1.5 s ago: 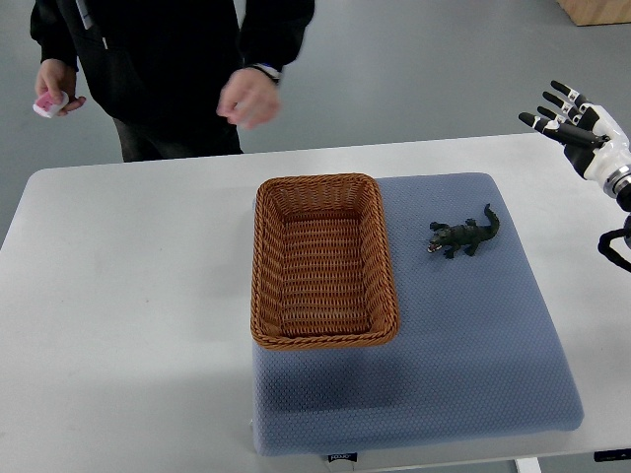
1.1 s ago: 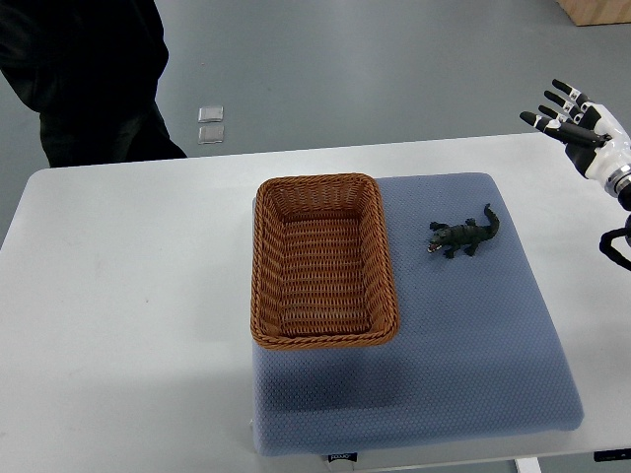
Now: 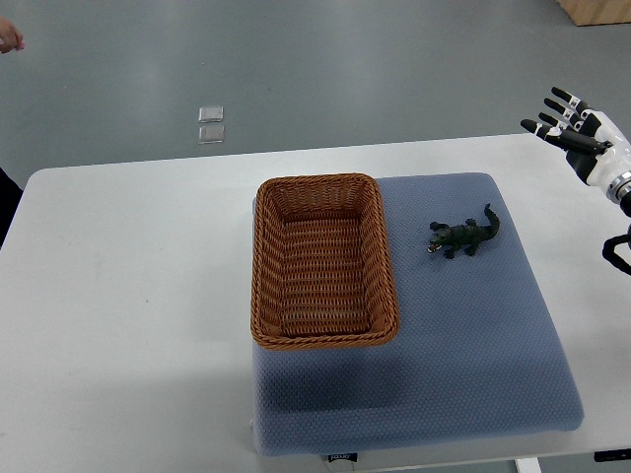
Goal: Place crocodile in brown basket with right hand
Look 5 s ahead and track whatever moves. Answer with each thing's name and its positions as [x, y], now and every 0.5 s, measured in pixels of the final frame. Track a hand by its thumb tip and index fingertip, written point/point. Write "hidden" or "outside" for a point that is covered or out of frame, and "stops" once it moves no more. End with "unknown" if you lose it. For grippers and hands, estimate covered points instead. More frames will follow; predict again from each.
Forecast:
white and black robot hand: [534, 129]/[553, 91] [537, 125]/[558, 86] [522, 129]/[550, 92] [506, 154]/[524, 98] [494, 219]/[458, 156] [485, 242]/[440, 187] [480, 251]/[432, 205] [477, 253]/[434, 215] [477, 254]/[438, 221] [478, 254]/[441, 224] [480, 254]/[445, 223]

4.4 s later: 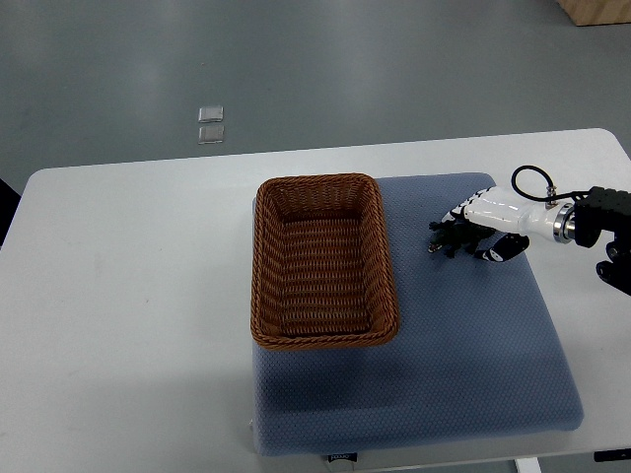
toy crocodile: [464, 235] [464, 233] [467, 222] [455, 178] [415, 191] [371, 218] [326, 245] [316, 241] [314, 233] stops
white and black robot hand: [477, 254]/[441, 224] [480, 254]/[444, 224] [484, 244]/[449, 212] [473, 202]/[447, 160] [435, 209]/[404, 170] [392, 231]/[350, 197] [348, 252]/[297, 223] [360, 214]/[323, 165] [398, 161]/[390, 92] [459, 148]/[477, 94] [478, 150]/[502, 112]

